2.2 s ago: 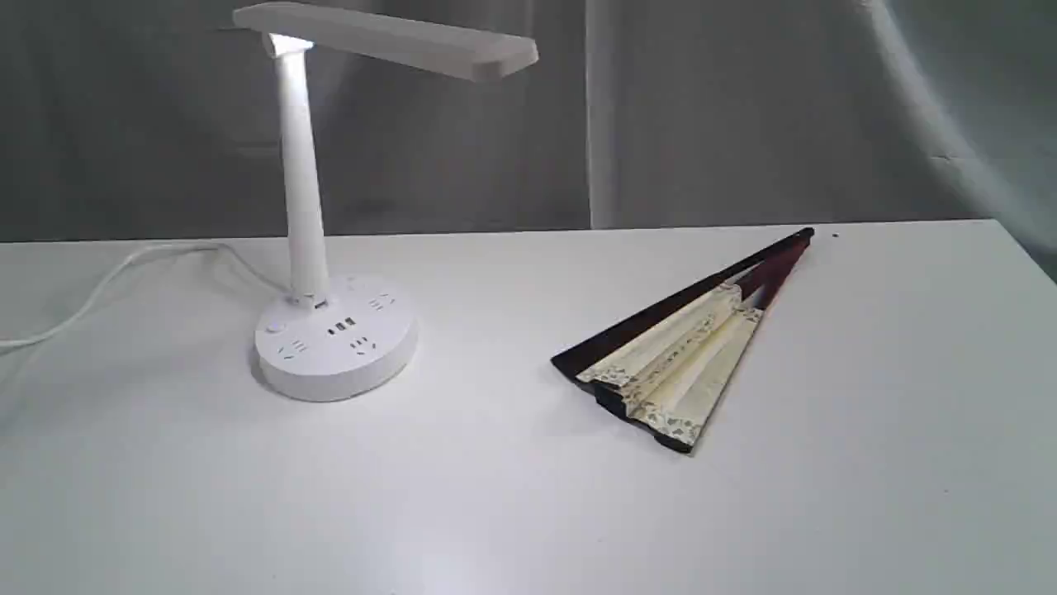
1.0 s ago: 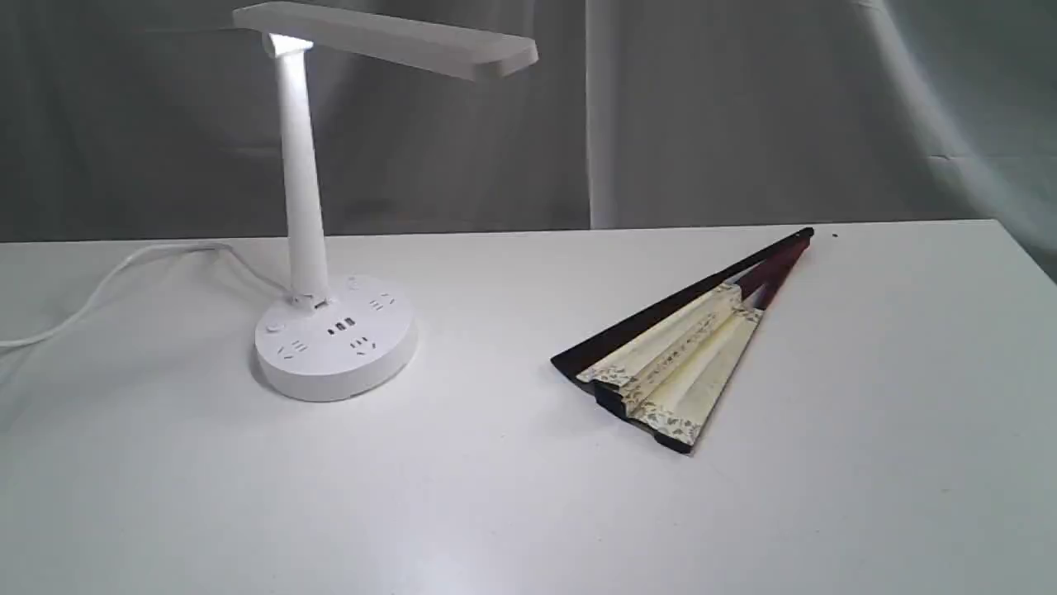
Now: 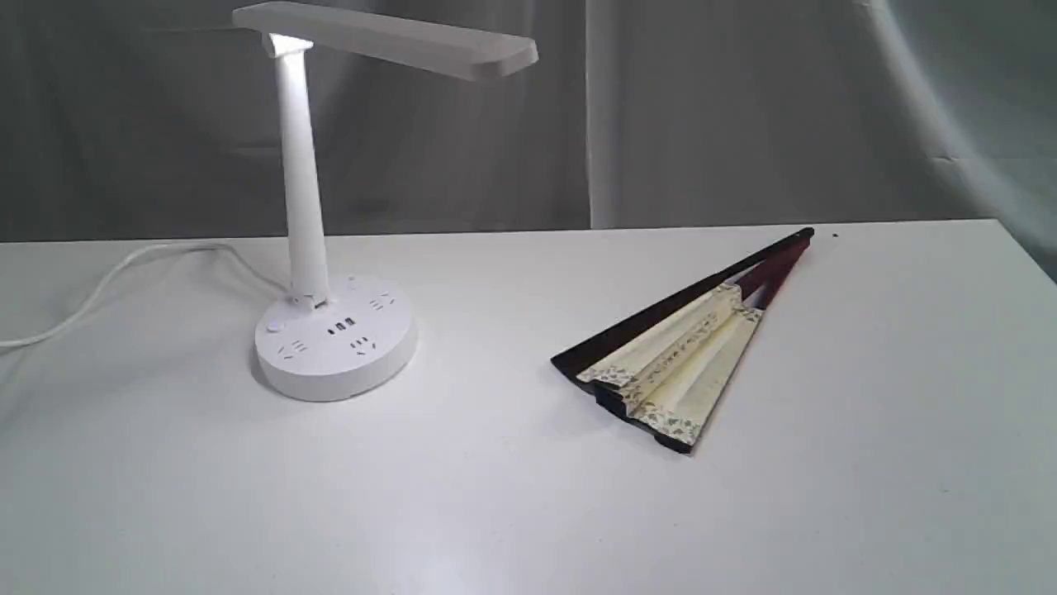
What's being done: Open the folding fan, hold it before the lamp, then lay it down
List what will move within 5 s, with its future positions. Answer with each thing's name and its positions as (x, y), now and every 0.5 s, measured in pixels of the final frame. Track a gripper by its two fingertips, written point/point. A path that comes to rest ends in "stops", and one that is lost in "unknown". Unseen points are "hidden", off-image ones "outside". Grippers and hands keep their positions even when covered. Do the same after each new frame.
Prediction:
robot's left gripper: outside outside outside (57, 396)/(57, 396) (78, 450)/(78, 450) (87, 456)/(87, 456) stops
robot's right gripper: outside outside outside (1007, 300)/(1007, 300) (955, 337)/(986, 334) (838, 321)/(909, 312) (729, 311)/(776, 292) (635, 369)/(657, 326) (643, 395)/(657, 348) (673, 395)/(677, 343) (628, 414)/(657, 379)

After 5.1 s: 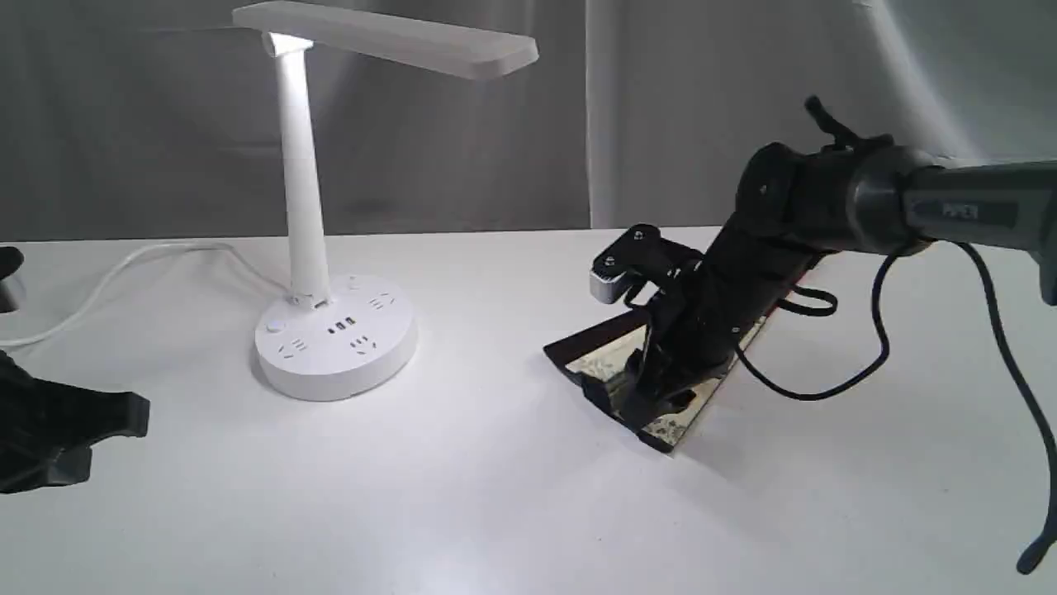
folding paper fan: (682, 340) (685, 340) (687, 337) (688, 333) (706, 362) (674, 434) (666, 443) (666, 443) (666, 443) (660, 448) (643, 453)
robot's right gripper: (629, 420)/(657, 385) (635, 339)/(659, 287) (637, 382)/(656, 323) (631, 386)/(654, 318) (611, 394)/(666, 354) (557, 407)/(622, 394) (599, 363)/(666, 346) (686, 396)/(743, 396) (660, 385)/(708, 393) (650, 415)/(693, 425) (632, 422)/(660, 435)

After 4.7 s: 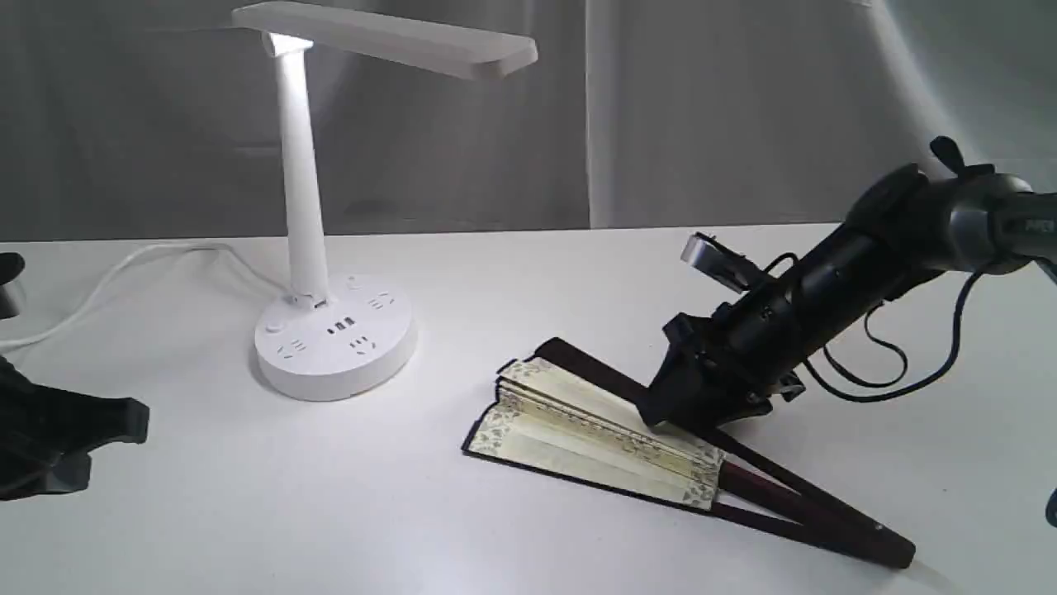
folding paper fan: (657, 450) (636, 455) (613, 364) (603, 288) (608, 314) (612, 323) (616, 332) stops
robot's left gripper: (86, 470)/(86, 470) (86, 470)/(86, 470) (89, 439)/(89, 439) (86, 409)/(98, 410) (71, 326)/(94, 327) (189, 294)/(199, 294) (196, 352)/(206, 356) (215, 376)/(225, 380) (360, 461)/(368, 466) (411, 447)/(418, 449) (430, 396)/(458, 375)
robot's right gripper: (643, 420)/(679, 432) (637, 426)/(652, 433) (620, 338)/(624, 343) (618, 247)/(621, 253) (625, 267)/(628, 274) (631, 323)/(634, 329) (637, 294)/(640, 300) stops

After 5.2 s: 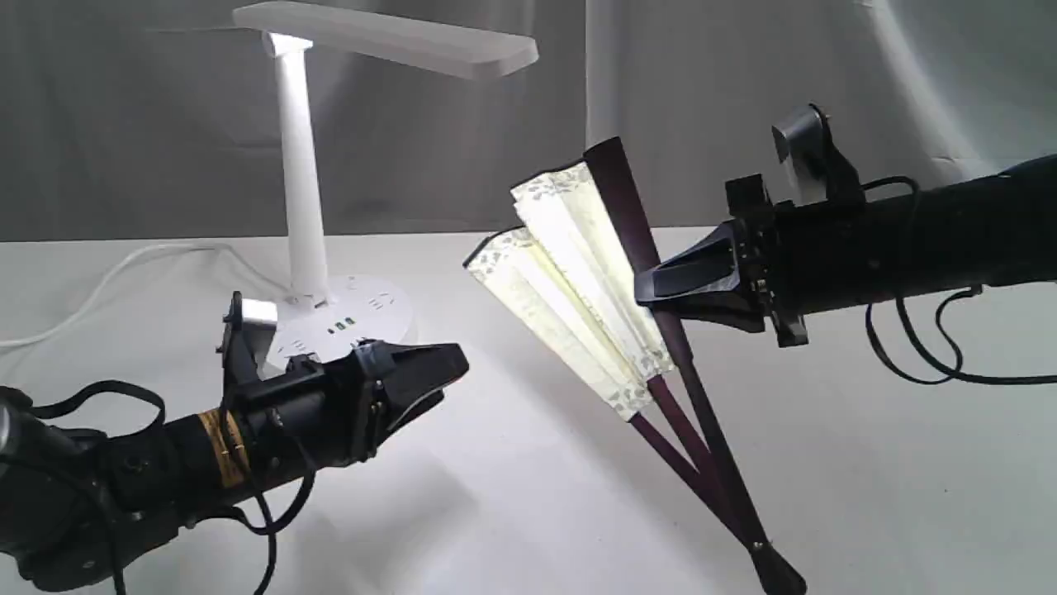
folding paper fan: (618, 336) (618, 336) (571, 352) (551, 340) (542, 340) (534, 345) (529, 351) (530, 354) (547, 355) (574, 354) (597, 357)
robot's left gripper: (442, 385)/(465, 354) (460, 366)/(470, 321) (459, 324)/(462, 275) (466, 317)/(465, 274) (471, 322)/(468, 278) (471, 322)/(467, 277) (470, 306)/(470, 295) (473, 303)/(472, 295) (479, 282)/(479, 281) (487, 294)/(487, 292) (497, 303)/(497, 301)
robot's right gripper: (637, 293)/(641, 298) (637, 293)/(641, 298) (590, 307)/(594, 313) (554, 293)/(558, 299) (559, 298)/(563, 303) (544, 305)/(549, 310) (547, 312)/(552, 318) (548, 313)/(553, 318) (543, 297)/(562, 322) (546, 255)/(570, 292) (549, 247)/(572, 285)

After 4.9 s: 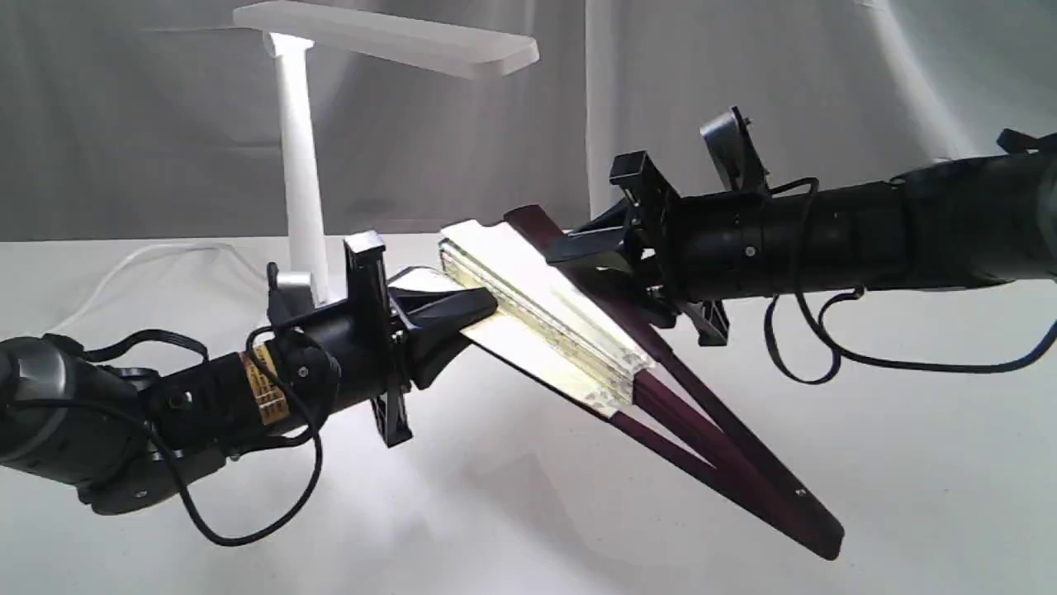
folding paper fan: (595, 352) (598, 374) (577, 373) (573, 370) (575, 359) (583, 338) (589, 324) (591, 300) (610, 271) (640, 245) (651, 230)
robot's left gripper: (496, 307)/(496, 305) (507, 312)/(507, 310) (482, 313)/(482, 311) (481, 310)/(481, 308) (479, 306)/(479, 305) (477, 295)/(477, 294) (454, 290)/(454, 288) (424, 275)/(424, 274) (377, 270)/(377, 269) (408, 255)/(407, 254) (402, 259)/(402, 258)
robot's right gripper: (550, 250)/(574, 287) (538, 271)/(552, 305) (548, 273)/(554, 290) (546, 274)/(549, 282) (563, 265)/(565, 273) (606, 241)/(608, 249) (664, 220)/(664, 228) (726, 203)/(727, 212) (803, 188)/(802, 197) (880, 180)/(878, 188) (932, 177)/(930, 187)

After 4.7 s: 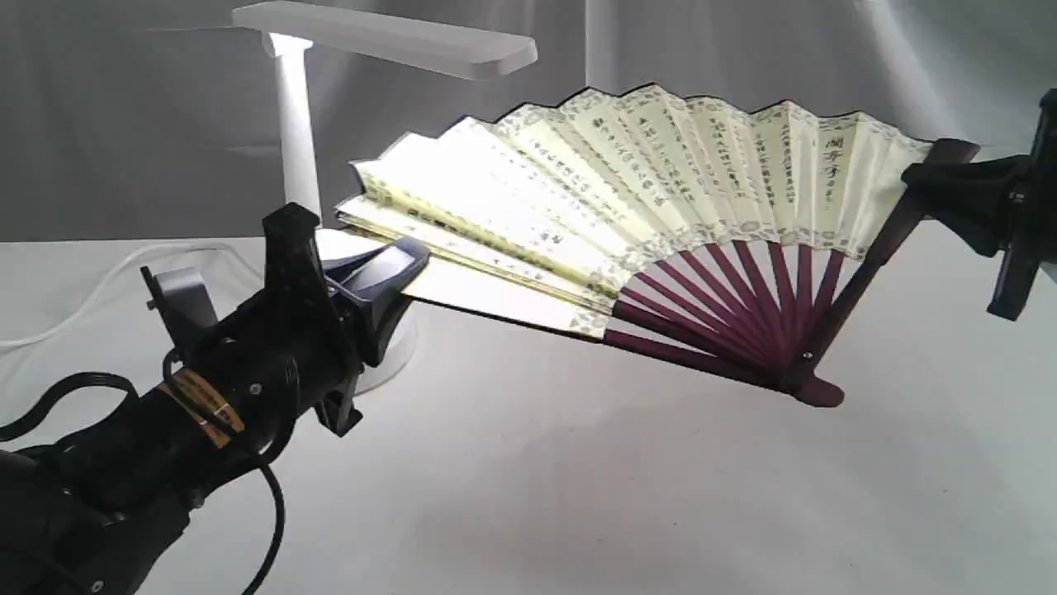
folding paper fan: (654, 238) (649, 224) (645, 215) (644, 220) (617, 214) (591, 207) (564, 200) (533, 190) (503, 181) (479, 174) (479, 175)
robot's left gripper: (421, 252)/(420, 250) (390, 264)/(389, 263) (387, 250)/(387, 248) (390, 288)/(390, 287) (361, 275)/(360, 273) (338, 267)/(337, 264) (268, 287)/(267, 285) (191, 279)/(189, 276) (168, 263)/(166, 260) stops
robot's right gripper: (909, 178)/(908, 187) (935, 178)/(934, 188) (974, 178)/(972, 188) (973, 181)/(971, 191) (971, 180)/(968, 190) (949, 171)/(947, 182) (925, 136)/(922, 147) (888, 105)/(885, 117) (892, 86)/(889, 98) stops

